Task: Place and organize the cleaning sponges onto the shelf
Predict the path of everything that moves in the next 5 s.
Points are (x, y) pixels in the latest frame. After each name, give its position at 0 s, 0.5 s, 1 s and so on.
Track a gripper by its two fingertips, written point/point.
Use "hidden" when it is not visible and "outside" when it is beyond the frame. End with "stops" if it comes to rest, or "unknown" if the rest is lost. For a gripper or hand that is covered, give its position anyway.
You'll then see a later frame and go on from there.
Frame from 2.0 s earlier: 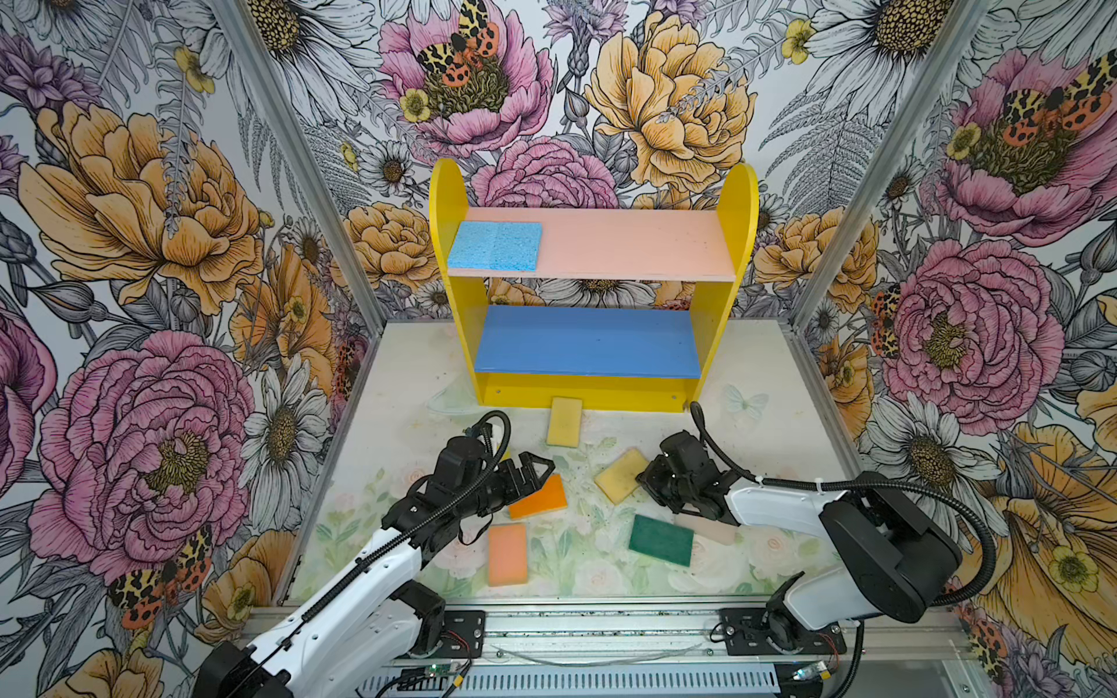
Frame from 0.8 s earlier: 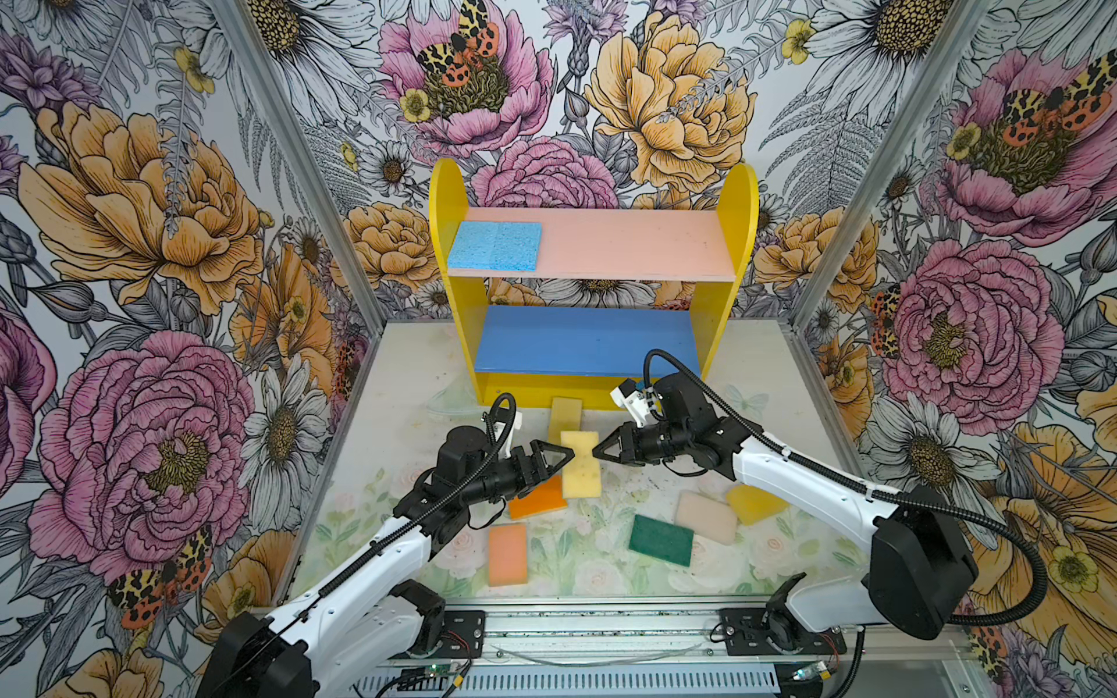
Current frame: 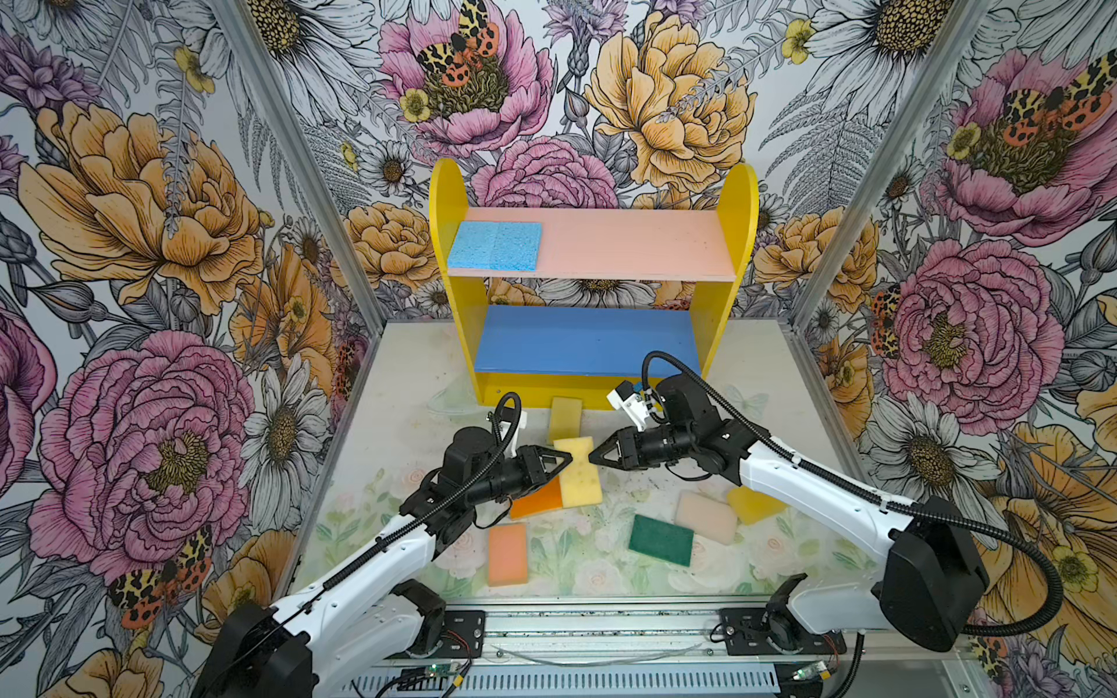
pale yellow sponge with orange backing: (578, 471) (562, 452) (557, 442) (558, 443) (560, 445) (560, 445) (560, 447) (560, 410) (576, 279) (568, 255) (560, 230)
robot's left gripper: (566, 462)/(571, 458) (549, 447)/(552, 442) (546, 437)/(547, 432) (547, 438)/(548, 432) (549, 440)/(551, 434) (551, 440)/(552, 435) (542, 443)/(545, 420) (478, 438)/(491, 422) (482, 464)/(504, 444) stops
robot's right gripper: (590, 458)/(596, 459) (594, 444)/(616, 441) (588, 462)/(608, 462) (580, 465)/(595, 466) (579, 464)/(589, 465) (581, 462)/(584, 463) (581, 462)/(584, 463) (584, 430)/(587, 430) (593, 307)/(595, 308) (573, 253)/(576, 255) (573, 253)/(576, 255)

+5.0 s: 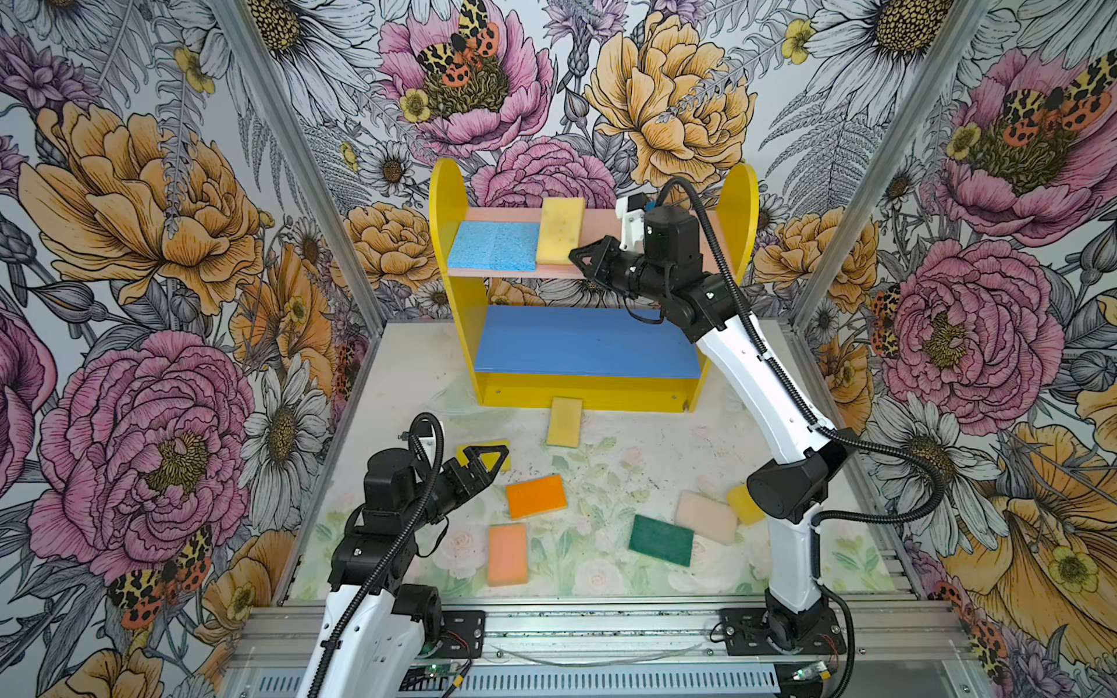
bright yellow sponge: (756, 499) (756, 499) (756, 499) (756, 499) (756, 499) (756, 499) (756, 499) (754, 492) (691, 455) (585, 438) (552, 461)
robot's left gripper: (481, 470)/(506, 450) (480, 469)/(505, 449) (480, 469)/(504, 449) (481, 469)/(504, 449) (502, 478)/(528, 462) (529, 484)/(560, 471) (517, 476)/(547, 460) (516, 475)/(545, 459) (524, 474)/(551, 457) (542, 469)/(560, 449) (549, 454)/(555, 446)
robot's right gripper: (573, 253)/(576, 255) (570, 249)/(579, 255) (574, 245)/(591, 257) (593, 258)/(614, 270) (657, 372)/(688, 381) (733, 471)/(765, 509) (741, 490)/(759, 531) (743, 496)/(748, 514) (709, 461)/(714, 469) (597, 453)/(602, 457) (568, 470)/(576, 473)

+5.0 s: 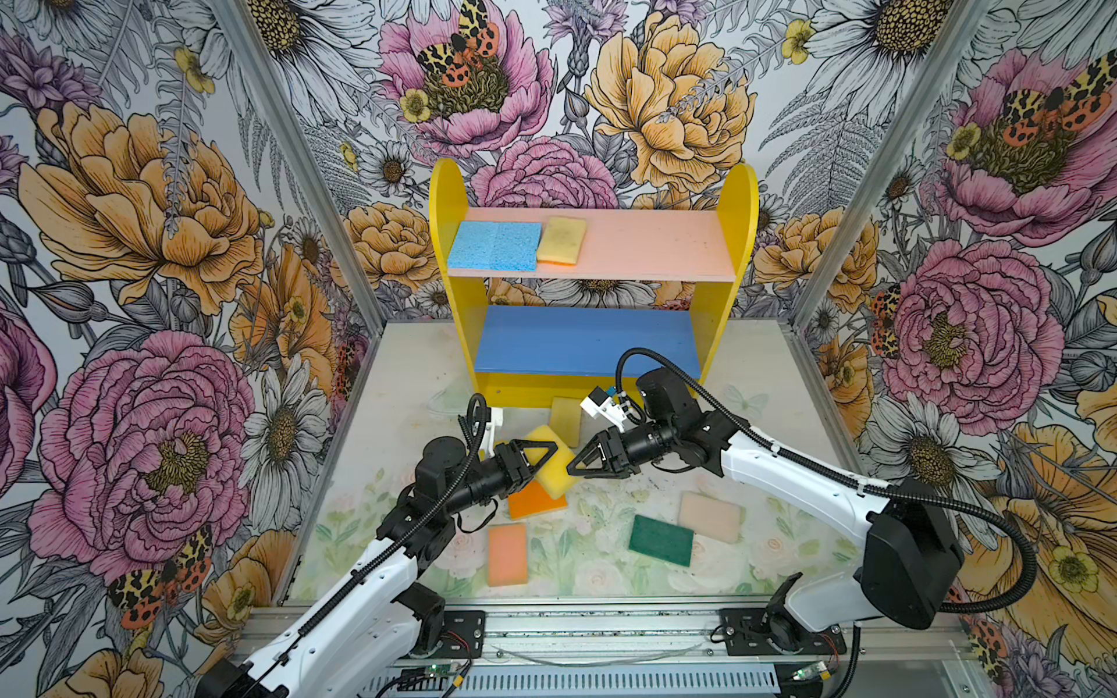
bright yellow sponge: (552, 461) (548, 461) (549, 461) (585, 360) (607, 271) (613, 241) (609, 243) (607, 246) stops
robot's left gripper: (549, 454)/(555, 446) (545, 451)/(549, 445) (538, 454)/(548, 438) (488, 438)/(499, 419) (491, 453)/(503, 432) (492, 455)/(504, 433) (493, 457)/(505, 435) (492, 459)/(505, 437) (493, 462)/(505, 439) (492, 461)/(505, 439) (500, 472)/(515, 449)
robot's right gripper: (568, 470)/(576, 473) (568, 464)/(574, 469) (570, 464)/(572, 465) (606, 377)/(607, 379) (632, 275)/(633, 276) (633, 253)/(634, 255) (624, 254)/(629, 261) (621, 245)/(632, 259) (611, 243)/(622, 257) (632, 257)/(646, 271) (655, 394)/(678, 400)

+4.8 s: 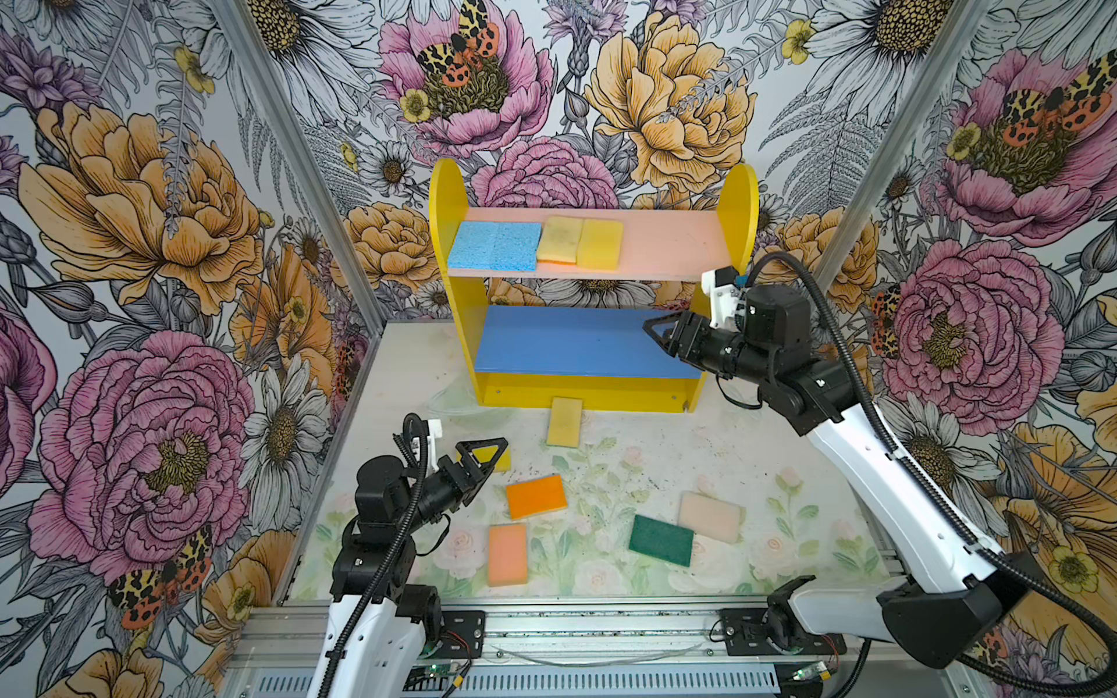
pale pink sponge: (710, 517) (710, 517) (710, 517) (708, 515) (692, 507) (667, 493) (660, 477) (653, 462) (634, 463) (615, 464) (600, 464)
robot's left gripper: (493, 464)/(505, 442) (531, 492)/(553, 470) (539, 490)/(563, 471) (536, 486)/(560, 467) (535, 484)/(558, 465) (567, 499)/(593, 481) (610, 485)/(637, 470) (638, 451)/(651, 442) (631, 443)/(631, 442) (612, 458)/(614, 457) (602, 461)/(605, 459)
robot's right gripper: (646, 324)/(664, 333) (671, 481)/(699, 483) (693, 502)/(742, 510) (694, 507)/(739, 525) (701, 504)/(715, 511) (687, 499)/(688, 500) (678, 472)/(678, 472) (665, 466)/(665, 467) (656, 448)/(674, 469) (630, 453)/(655, 453) (621, 476)/(632, 473)

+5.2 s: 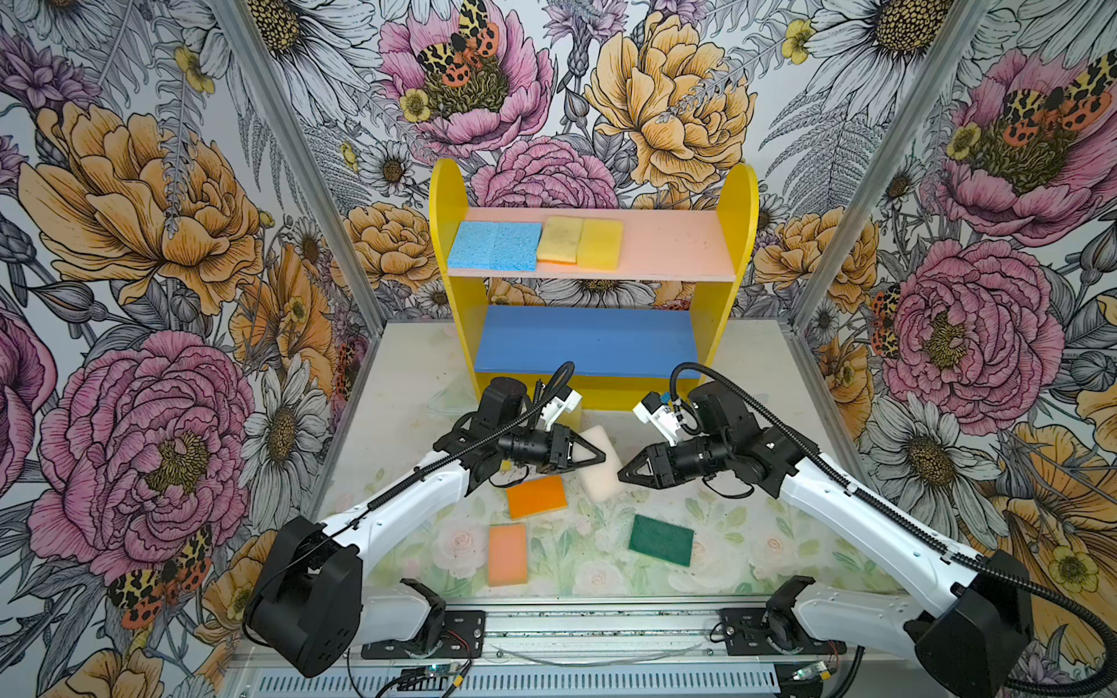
pale pink sponge: (599, 464) (597, 461) (597, 459) (595, 431) (629, 286) (640, 230) (644, 232) (644, 240) stops
robot's left gripper: (601, 459)/(604, 458) (599, 458)/(602, 456) (587, 454)/(603, 444) (524, 435)/(540, 426) (493, 452)/(511, 439) stops
robot's right gripper: (619, 477)/(628, 475) (619, 476)/(621, 476) (621, 474)/(621, 474) (621, 453)/(621, 453) (648, 315)/(648, 315) (655, 259)/(655, 259) (657, 262)/(658, 262) (661, 256)/(667, 259) (658, 253)/(674, 262) (648, 250)/(664, 259) (656, 246)/(674, 255)

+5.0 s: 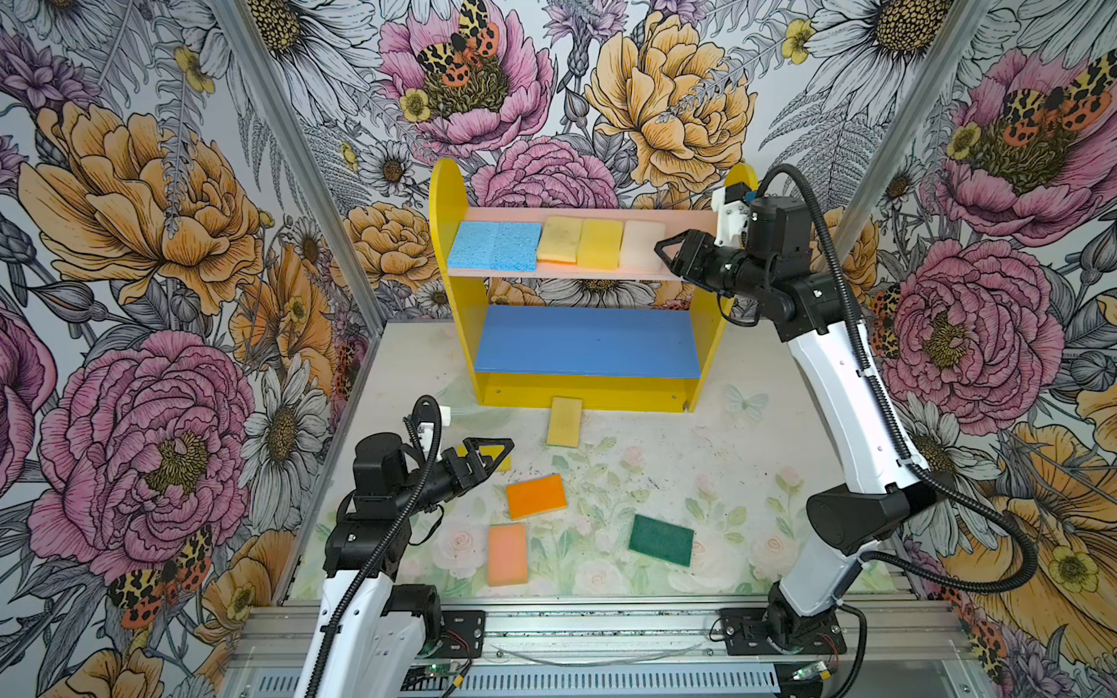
robot's left gripper: (491, 459)/(511, 443) (500, 467)/(520, 453) (513, 489)/(541, 469) (536, 453)/(574, 447) (542, 441)/(567, 441) (555, 440)/(557, 440) (562, 456)/(562, 456) (568, 470)/(568, 470) (572, 463)/(572, 463) (567, 467)/(567, 467) (546, 471)/(572, 469)
robot's right gripper: (657, 246)/(676, 256) (653, 398)/(678, 400) (649, 478)/(687, 487) (654, 485)/(687, 494) (647, 491)/(682, 499) (643, 485)/(679, 493) (644, 484)/(680, 492) (634, 475)/(667, 485) (608, 470)/(629, 475) (579, 459)/(592, 460) (575, 457)/(576, 457)

